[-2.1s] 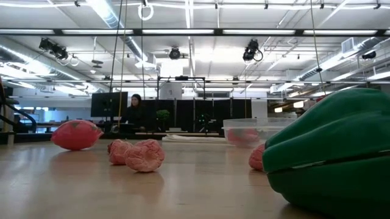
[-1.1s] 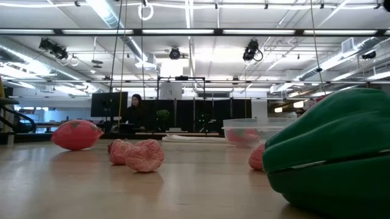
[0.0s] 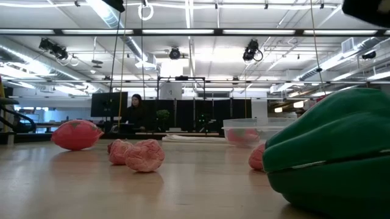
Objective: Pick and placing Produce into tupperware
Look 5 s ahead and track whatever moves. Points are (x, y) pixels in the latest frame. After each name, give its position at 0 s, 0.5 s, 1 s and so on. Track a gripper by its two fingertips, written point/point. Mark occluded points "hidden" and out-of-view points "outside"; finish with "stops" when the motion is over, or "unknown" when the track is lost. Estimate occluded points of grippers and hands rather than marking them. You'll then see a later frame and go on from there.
green toy bell pepper: (342, 152) (342, 152) (342, 152) (342, 152) (335, 152) (333, 152) (316, 104) (288, 40) (271, 51) (274, 100) (274, 114)
robot's left gripper: (124, 11)/(123, 4) (123, 12)/(122, 5) (122, 13)/(121, 7) (122, 13)/(121, 7) (122, 13)/(121, 7) (122, 12)/(121, 6) (122, 12)/(121, 6) (122, 12)/(121, 7) (123, 11)/(122, 6) (123, 12)/(122, 6) (116, 19)/(116, 11)
robot's right gripper: outside outside/(337, 82) outside/(340, 123) (380, 53)/(319, 116) outside/(318, 163) (384, 198)/(313, 197) (338, 171)/(309, 187) outside/(260, 21) (248, 69)/(262, 69) (268, 117)/(281, 114) (266, 130)/(278, 126)

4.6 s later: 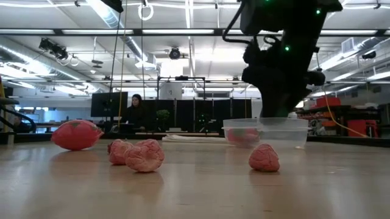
green toy bell pepper: (275, 109) (274, 116) (283, 124) (292, 132) (296, 135) stops
pink toy dragon fruit: (77, 135) (77, 135) (77, 135) (77, 135) (77, 135) (85, 135) (100, 135) (113, 135) (126, 135) (134, 134) (211, 101)
robot's left gripper: (123, 12)/(122, 6) (110, 25)/(108, 17) (97, 50)/(93, 46) (76, 91)/(67, 89) (81, 104)/(88, 109) (46, 123)/(58, 135) (82, 127)/(101, 133) (104, 129)/(127, 132) (120, 146)/(143, 150) (134, 145)/(153, 147) (211, 119)/(229, 110)
robot's right gripper: (267, 122)/(280, 119) (266, 130)/(279, 126) (267, 131)/(278, 126) (258, 85)/(272, 89) (262, 46)/(274, 55) (281, 27)/(289, 43) (297, 24)/(299, 39) (298, 27)/(295, 37) (296, 31)/(292, 37) (289, 34)/(287, 39) (289, 34)/(287, 39)

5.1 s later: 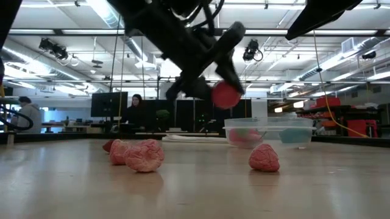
pink toy dragon fruit: (226, 95) (236, 81) (268, 91) (269, 121) (269, 133) stops
robot's left gripper: (226, 105)/(243, 94) (238, 88)/(252, 77) (269, 96)/(285, 85) (268, 113)/(289, 108) (249, 88)/(267, 78) (171, 72)/(183, 67) (136, 102)/(147, 109) (95, 118)/(97, 129) (107, 51)/(113, 49) (93, 69)/(104, 62) (104, 96)/(118, 87)
robot's right gripper: (289, 34)/(287, 39) (283, 31)/(283, 34) (272, 28)/(276, 31) (270, 32)/(273, 32) (270, 33)/(272, 33) (278, 40)/(280, 41) (282, 42)/(284, 46) (289, 38)/(289, 42) stops

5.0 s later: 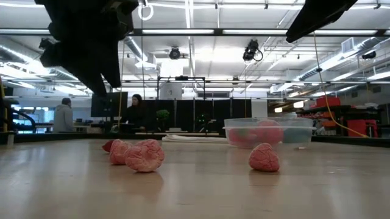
pink toy dragon fruit: (269, 133) (269, 133) (269, 133) (269, 133) (269, 133) (275, 133) (283, 133) stops
small red strawberry: (112, 147) (112, 147) (113, 147) (115, 147) (213, 85) hidden hidden hidden hidden hidden hidden
robot's left gripper: (104, 96)/(118, 87) (107, 123)/(120, 114) (109, 148)/(121, 145) (110, 156)/(118, 155) (226, 59)/(228, 57) (273, 121)/(276, 120) (266, 104)/(281, 103) (197, 34)/(209, 35) outside (141, 23)/(150, 23) (145, 38)/(153, 38)
robot's right gripper: (287, 37)/(287, 42) (287, 37)/(288, 42) (287, 37)/(287, 41) (287, 37)/(287, 41) (282, 35)/(284, 38) (287, 18)/(290, 26) (290, 23)/(292, 29) (305, 22)/(304, 32) (329, 22)/(324, 37) outside/(321, 17) (293, 112)/(278, 114)

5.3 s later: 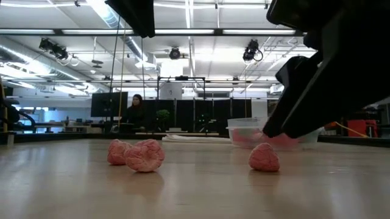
wrinkled pink fruit: (264, 158) (264, 158) (270, 114) (286, 45) (291, 101) hidden hidden hidden hidden hidden hidden
wrinkled pink fruit: (121, 153) (121, 153) (121, 153) (121, 153) (121, 153) (121, 153) (121, 153) (121, 153) (121, 153) (121, 153) (157, 124)
robot's left gripper: (145, 38)/(152, 38) (145, 38)/(152, 38) (145, 38)/(152, 38) (144, 36)/(150, 35) (144, 34)/(150, 34) (143, 37)/(150, 34) (127, 77)/(132, 74) (117, 117)/(125, 120) (113, 139)/(119, 151) (114, 153)/(121, 167) (142, 142)/(143, 143)
robot's right gripper: (284, 131)/(266, 133) (262, 170)/(253, 159) (266, 126)/(262, 125) (284, 48)/(285, 50) (289, 103)/(291, 102) (280, 96)/(284, 98) (299, 85)/(296, 89) (290, 87)/(289, 90) (288, 84)/(287, 88) stops

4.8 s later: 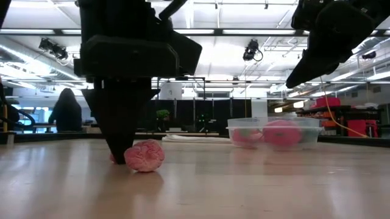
wrinkled pink fruit: (122, 153) (211, 80) (265, 87) (260, 119) (257, 138) stops
robot's left gripper: (120, 155)/(123, 163) (208, 87)/(211, 88) (265, 89)/(271, 88) (241, 98)/(257, 95) (182, 59)/(189, 58) (176, 34)/(183, 32) (176, 27)/(182, 25) (176, 26)/(181, 24) (175, 22)/(181, 20) (171, 13)/(178, 8) outside
robot's right gripper: (288, 83)/(287, 87) (288, 83)/(287, 87) (319, 46)/(315, 57) (316, 43)/(312, 54) (278, 3)/(262, 25) (207, 101)/(208, 110) (135, 118)/(149, 123) (139, 169)/(156, 166) (149, 163)/(158, 159) (240, 77)/(240, 77) (233, 81)/(232, 82)

